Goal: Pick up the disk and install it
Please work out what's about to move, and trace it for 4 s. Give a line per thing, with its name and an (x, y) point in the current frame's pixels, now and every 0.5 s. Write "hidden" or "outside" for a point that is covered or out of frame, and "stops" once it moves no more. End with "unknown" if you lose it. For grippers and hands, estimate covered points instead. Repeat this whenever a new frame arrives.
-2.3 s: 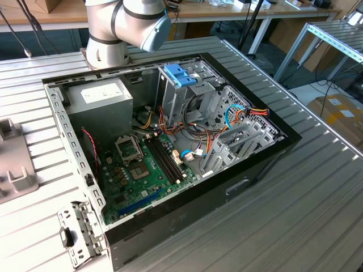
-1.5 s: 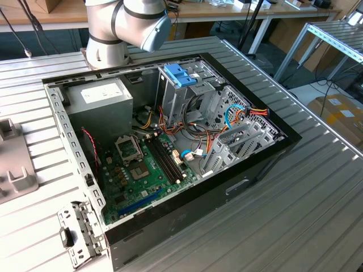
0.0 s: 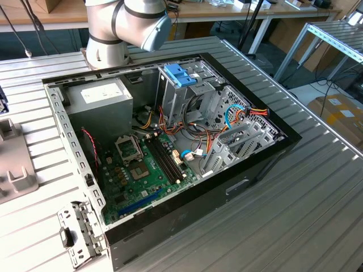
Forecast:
hard disk in blue caddy: (3, 102) (4, 99) (5, 97) (6, 95) (7, 92) (8, 89) (9, 86) (9, 84) (11, 81)

